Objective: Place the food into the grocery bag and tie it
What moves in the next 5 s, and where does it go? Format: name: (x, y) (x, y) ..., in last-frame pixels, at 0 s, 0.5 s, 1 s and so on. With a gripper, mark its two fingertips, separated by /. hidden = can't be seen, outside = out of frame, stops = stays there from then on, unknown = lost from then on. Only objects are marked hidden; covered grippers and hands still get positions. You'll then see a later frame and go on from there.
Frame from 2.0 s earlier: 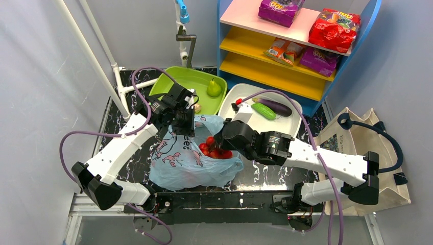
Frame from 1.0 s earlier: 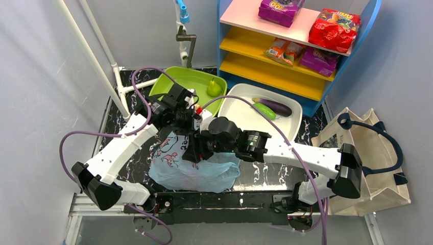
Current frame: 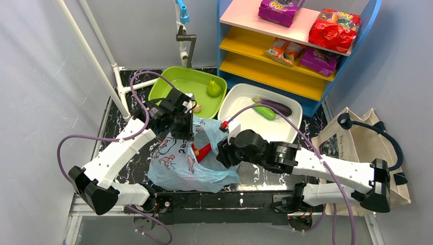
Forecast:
light blue plastic grocery bag: (193, 158) (193, 158) (196, 156) (207, 144) (210, 141) (208, 141) (209, 140) stops
bunch of small red fruits: (196, 153) (196, 154) hidden (214, 156) (214, 155) (207, 148) (208, 148) (208, 148) (210, 147) stops
red tomato: hidden hidden hidden (212, 162) (212, 163) (208, 164) (207, 164) (208, 164) (212, 157) (216, 153) (216, 154)
robot's left gripper: (194, 138)/(194, 138) (195, 136)/(195, 136) (201, 128)/(201, 128) (216, 101)/(216, 101) (180, 106)/(202, 111) (171, 147)/(186, 154) (182, 164)/(193, 168) (203, 173)/(216, 179) (205, 169)/(221, 173) (213, 166)/(216, 167) (213, 150)/(213, 150)
robot's right gripper: (216, 158)/(225, 150) (215, 153)/(215, 152) (224, 150)/(224, 150) (228, 139)/(228, 139) (218, 135)/(218, 135) (220, 127)/(220, 127) (220, 123)/(220, 123) (219, 120)/(219, 120) (229, 118)/(229, 118) (229, 119)/(229, 119) (235, 119)/(235, 119)

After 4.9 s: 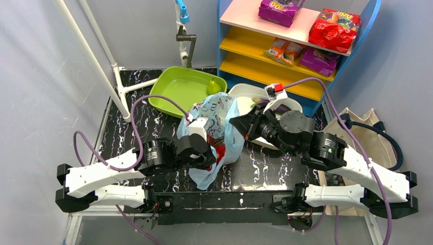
light blue plastic grocery bag: (210, 139) (214, 137) (213, 152) (212, 157) (211, 160) (209, 160) (191, 157) (180, 161) stops
bunch of small red fruits: (212, 147) (213, 151) (215, 168) (214, 170) (210, 171) (207, 168) hidden (193, 168) (192, 168) (191, 169) (191, 171)
red tomato: (216, 154) (210, 158) (211, 174) (213, 176) (210, 178) hidden hidden hidden hidden hidden hidden
robot's left gripper: (216, 159)/(216, 159) (198, 134)/(198, 134) (203, 142)/(203, 142) (199, 146)/(200, 147) (197, 146)/(198, 147) (192, 129)/(192, 129) (166, 114)/(167, 114) (176, 129)/(180, 131) (163, 133)/(177, 143) (151, 140)/(162, 153) (155, 164)/(159, 175)
robot's right gripper: (231, 119)/(231, 119) (234, 122)/(234, 122) (217, 131)/(217, 131) (204, 146)/(204, 146) (194, 142)/(194, 142) (184, 136)/(184, 136) (192, 116)/(192, 116) (173, 136)/(173, 136) stops

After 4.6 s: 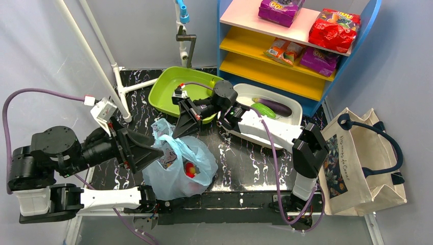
robot's left gripper: (151, 138)/(164, 152) (153, 161)/(157, 173) (167, 164)/(176, 177) (171, 154)/(177, 165) (175, 147)/(181, 159) (175, 144)/(183, 159) (177, 142)/(183, 159) (180, 149)/(182, 156) (182, 142)/(186, 154) (187, 141)/(190, 151) (189, 145)/(189, 145)
robot's right gripper: (172, 138)/(172, 138) (171, 138)/(171, 138) (171, 140)/(171, 140) (174, 141)/(174, 141) (180, 145)/(180, 145) (184, 149)/(184, 149) stops

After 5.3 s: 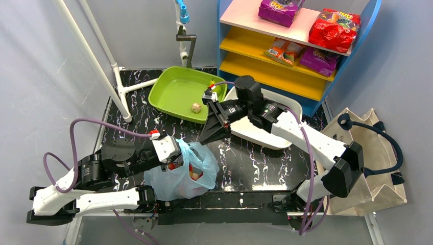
bunch of small red fruits: (194, 174) (193, 175) (193, 176) (193, 177) (192, 176) (190, 175) (186, 175) (183, 175) (187, 174) (191, 173) hidden
robot's left gripper: (191, 146)/(191, 146) (193, 146)/(193, 146) (194, 147)/(194, 147) (194, 147)/(194, 147) (194, 143)/(194, 143) (190, 138)/(190, 138) (193, 138)/(193, 138) (191, 133)/(191, 133) (186, 130)/(186, 130) (183, 130)/(183, 130) (185, 139)/(185, 139)
robot's right gripper: (198, 140)/(200, 143) (193, 154)/(194, 155) (193, 168)/(194, 168) (190, 170)/(189, 167) (181, 163)/(180, 157) (184, 165)/(181, 159) (182, 163)/(179, 155) (173, 158)/(173, 151) (171, 147)/(172, 144) (173, 141)/(173, 141) (184, 134)/(184, 134)

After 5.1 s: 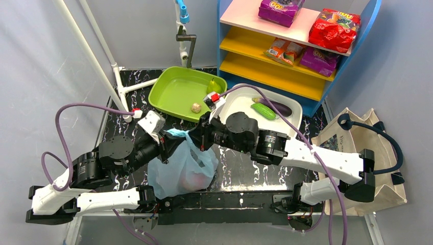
light blue plastic grocery bag: (182, 164) (187, 165) (192, 164) (195, 164) (194, 167) (203, 143) (216, 139) stops
robot's left gripper: (184, 137)/(184, 137) (191, 146)/(191, 146) (196, 158)/(196, 158) (196, 163)/(196, 163) (184, 165)/(184, 165) (194, 146)/(194, 146) (182, 144)/(195, 161) (198, 136)/(211, 152) (203, 138)/(212, 146) (204, 138)/(210, 143) (209, 141)/(209, 141)
robot's right gripper: (183, 135)/(183, 135) (189, 129)/(189, 129) (196, 115)/(196, 115) (198, 114)/(198, 114) (197, 123)/(197, 123) (226, 102)/(226, 102) (231, 117)/(231, 117) (219, 109)/(219, 109) stops

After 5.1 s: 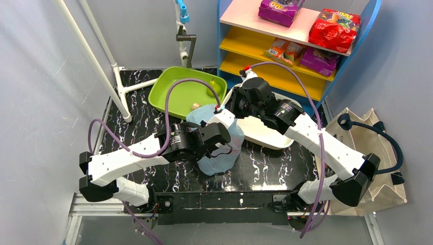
robot's left gripper: (209, 141)/(209, 141) (204, 139)/(204, 139) (190, 143)/(190, 143) (180, 152)/(180, 152) (181, 153)/(181, 153) (175, 145)/(189, 155) (206, 141)/(215, 149) (206, 135)/(212, 139) (206, 139)/(212, 143) (208, 138)/(208, 138) (198, 143)/(198, 143)
robot's right gripper: (222, 110)/(222, 110) (225, 111)/(225, 111) (225, 112)/(225, 112) (225, 125)/(225, 125) (224, 126)/(224, 126) (229, 122)/(229, 122) stops

